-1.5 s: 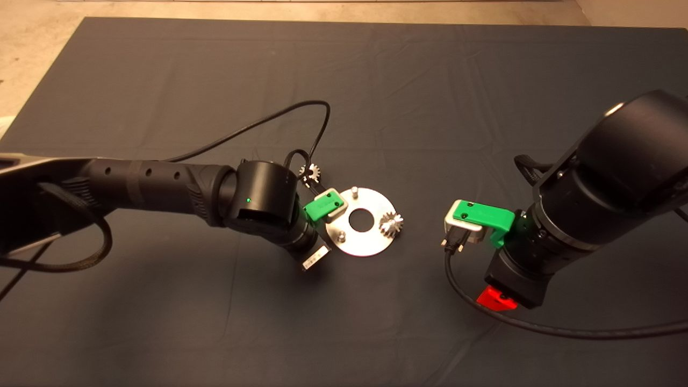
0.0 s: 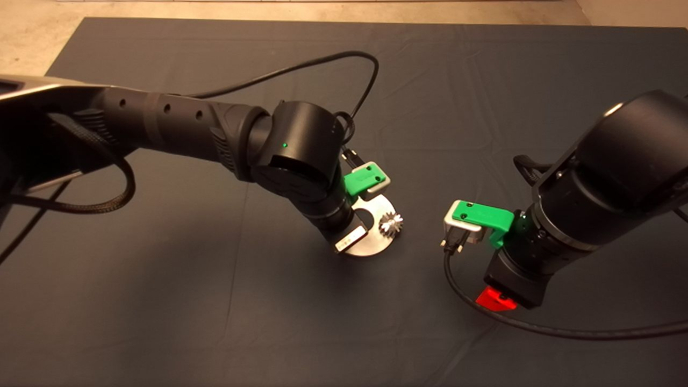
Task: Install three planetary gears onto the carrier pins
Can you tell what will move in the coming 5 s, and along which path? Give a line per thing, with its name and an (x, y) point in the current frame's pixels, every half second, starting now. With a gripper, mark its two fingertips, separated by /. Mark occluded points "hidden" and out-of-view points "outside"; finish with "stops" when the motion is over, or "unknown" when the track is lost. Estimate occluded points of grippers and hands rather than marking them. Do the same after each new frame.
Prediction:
robot's left gripper: (333, 221)/(343, 234) (349, 226)/(360, 239) (352, 221)/(363, 235) (354, 218)/(365, 231) (353, 227)/(364, 240) (354, 228)/(364, 242) (349, 225)/(359, 238) (343, 226)/(353, 239) stops

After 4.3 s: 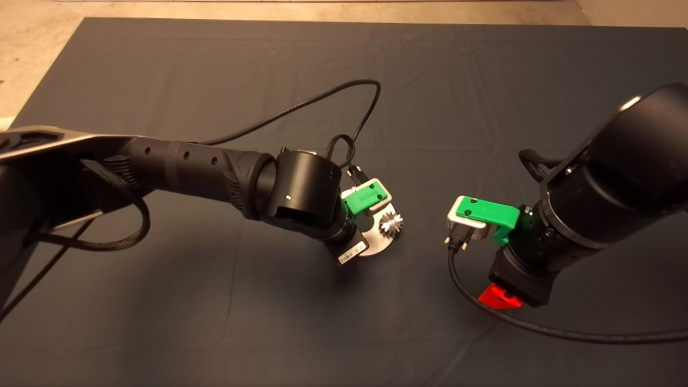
robot's left gripper: (341, 227)/(350, 240) (341, 230)/(350, 242) (342, 227)/(351, 240) (341, 227)/(350, 240) (334, 226)/(342, 239) (333, 226)/(342, 238) (333, 225)/(343, 240) (331, 223)/(343, 241) (331, 220)/(342, 237) (318, 204)/(330, 221) (305, 178)/(317, 193)

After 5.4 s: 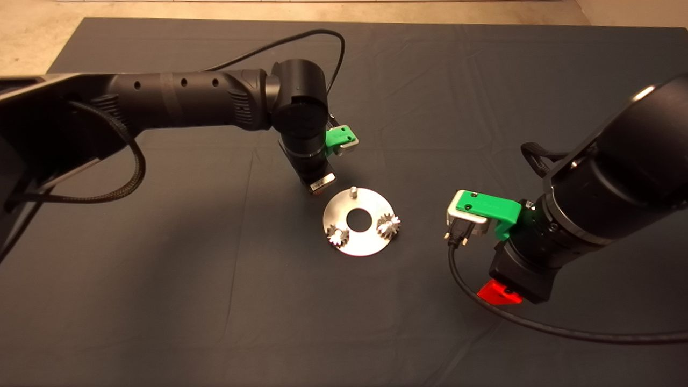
robot's left gripper: (305, 170)/(318, 189) (306, 161)/(319, 180) (302, 155)/(315, 174) (299, 156)/(312, 174) (292, 158)/(305, 176) (291, 158)/(304, 176) (292, 160)/(305, 178) (291, 160)/(305, 178) (285, 145)/(299, 163) (287, 155)/(302, 172) (288, 160)/(303, 177)

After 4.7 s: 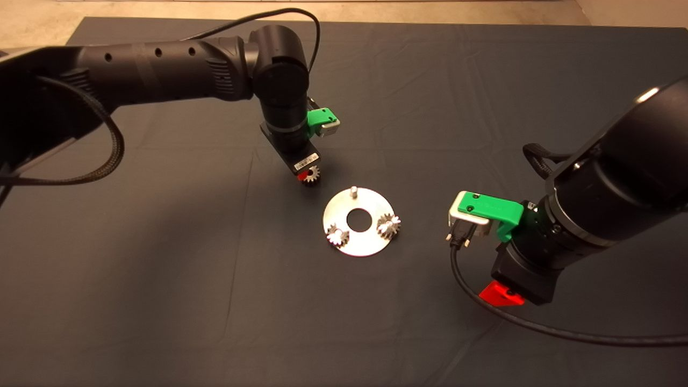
robot's left gripper: (288, 158)/(302, 176) (292, 160)/(306, 177) (297, 161)/(312, 177) (304, 161)/(319, 177) (309, 168)/(325, 183) (305, 167)/(322, 183) (301, 173)/(318, 189) (303, 174)/(318, 191) (304, 171)/(319, 188) (301, 168)/(317, 185) (299, 163)/(314, 181)

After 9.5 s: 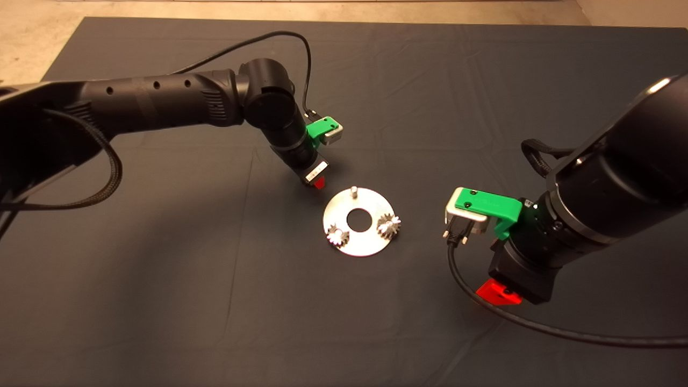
robot's left gripper: (303, 169)/(320, 184) (305, 169)/(322, 183) (303, 169)/(319, 183) (304, 174)/(320, 188) (305, 175)/(319, 187) (306, 176)/(317, 185) (307, 177)/(316, 185) (309, 179)/(316, 186) (300, 180)/(306, 186) (308, 164)/(315, 171) (323, 169)/(330, 176)

